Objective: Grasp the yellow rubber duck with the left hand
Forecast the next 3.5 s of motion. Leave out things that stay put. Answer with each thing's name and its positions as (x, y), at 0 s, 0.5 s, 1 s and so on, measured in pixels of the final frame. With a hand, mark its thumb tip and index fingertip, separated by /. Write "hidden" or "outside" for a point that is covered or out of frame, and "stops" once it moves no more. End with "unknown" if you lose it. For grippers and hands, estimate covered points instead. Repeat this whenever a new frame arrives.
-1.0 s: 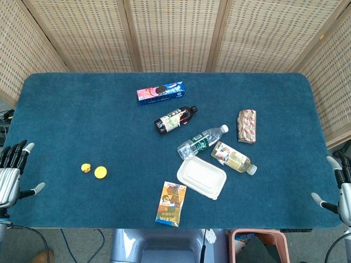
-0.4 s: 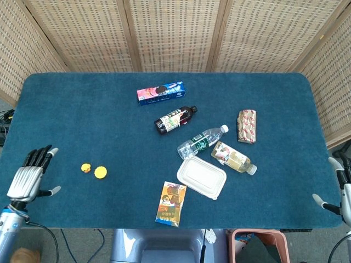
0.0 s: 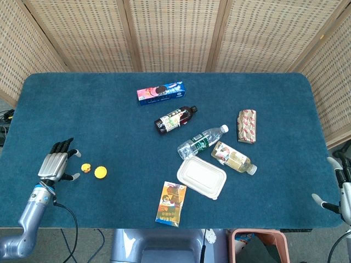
yellow rubber duck: (86, 168) (86, 168) (86, 168) (87, 164) (95, 167) (99, 172) stops
left robot hand: (78, 174)/(80, 155) (83, 172)/(83, 158) (87, 172)/(87, 163) (87, 168)/(87, 160) (95, 172)/(96, 162) (98, 176)/(100, 164) (99, 180)/(102, 156) (85, 174)/(82, 138)

